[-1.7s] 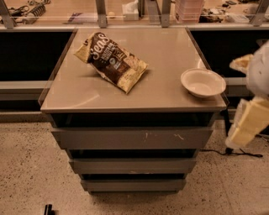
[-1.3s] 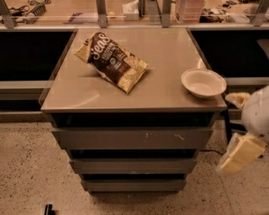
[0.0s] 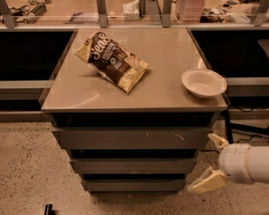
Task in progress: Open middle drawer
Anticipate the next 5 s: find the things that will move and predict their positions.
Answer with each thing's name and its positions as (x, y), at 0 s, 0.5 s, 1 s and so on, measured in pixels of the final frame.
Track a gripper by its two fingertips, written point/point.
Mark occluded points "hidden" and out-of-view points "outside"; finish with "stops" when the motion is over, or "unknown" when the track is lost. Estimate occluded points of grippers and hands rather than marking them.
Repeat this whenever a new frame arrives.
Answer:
robot gripper: (208, 135)/(189, 190) (204, 145)/(185, 197) (200, 155)/(181, 203) (196, 163)/(179, 208) (190, 169)/(178, 201) (183, 176)/(178, 190) (181, 181)/(180, 184) (181, 177)/(180, 179) (183, 172)/(182, 174) (185, 167)/(184, 169) (183, 165)/(182, 168)

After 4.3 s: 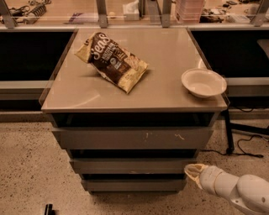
gray middle drawer: (133, 161) (133, 161) (133, 161) (133, 161) (133, 161) (133, 161) (133, 162) (133, 163) (133, 165) (133, 166) (133, 167)
robot gripper: (185, 168)/(185, 170) (184, 166)/(183, 168) (181, 159)/(180, 161) (176, 152)/(175, 154) (171, 148)/(169, 150) (167, 149)/(166, 151) (165, 149)/(164, 151) (166, 151)/(165, 153) (169, 157)/(169, 159) (172, 163)/(172, 165) (172, 163)/(172, 166)

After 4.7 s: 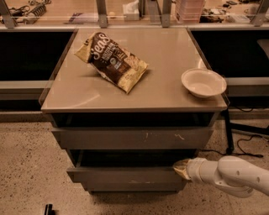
gray middle drawer: (133, 167) (133, 167) (133, 167) (133, 169) (133, 171) (132, 172) (132, 175) (132, 178) (132, 181) (132, 184) (132, 185)
robot gripper: (174, 165)/(173, 167) (171, 163)/(171, 165) (169, 161)/(169, 164) (168, 162)/(168, 164) (167, 163)/(166, 165) (165, 165)/(164, 168) (165, 170)/(164, 173) (166, 175)/(166, 178) (168, 180)/(168, 183) (176, 184)/(175, 186) (186, 177)/(185, 179)

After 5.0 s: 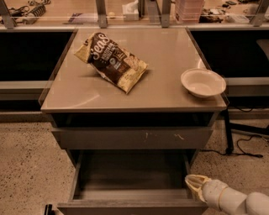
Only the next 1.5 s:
robot gripper: (186, 177)/(185, 179) (188, 174)/(183, 182) (191, 172)/(181, 185) (192, 170)/(179, 186)

